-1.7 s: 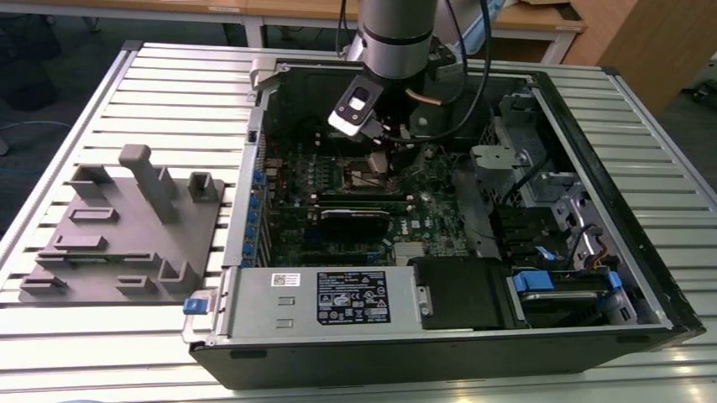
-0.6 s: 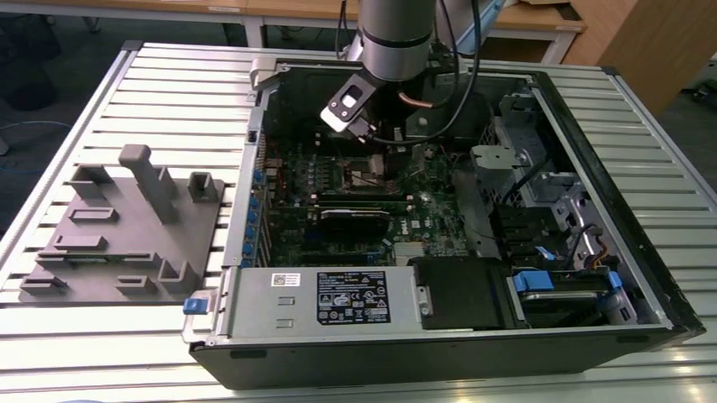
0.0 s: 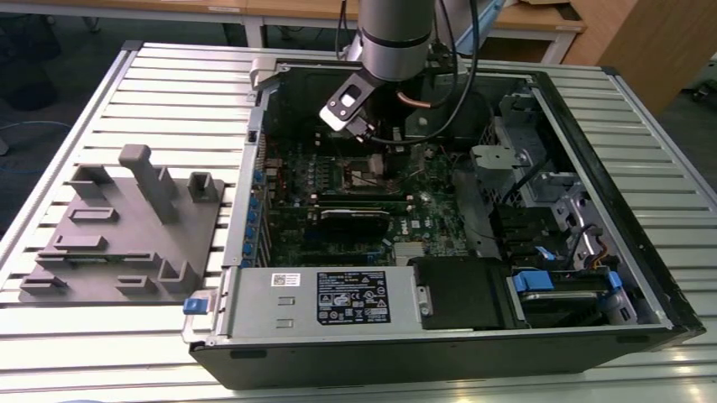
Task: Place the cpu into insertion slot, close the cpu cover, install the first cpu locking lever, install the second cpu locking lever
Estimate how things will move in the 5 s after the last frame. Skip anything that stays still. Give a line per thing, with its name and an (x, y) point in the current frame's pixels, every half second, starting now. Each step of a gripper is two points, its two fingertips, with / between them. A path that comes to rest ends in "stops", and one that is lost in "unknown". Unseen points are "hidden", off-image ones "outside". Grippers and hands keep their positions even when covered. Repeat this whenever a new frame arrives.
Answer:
gripper: (388, 179)/(383, 158) (387, 176)/(382, 155) (386, 175)/(381, 154) (386, 175)/(381, 154) (381, 175)/(376, 154) (380, 176)/(376, 154) (380, 176)/(376, 155) (378, 176)/(374, 155) (376, 176)/(372, 155) stops

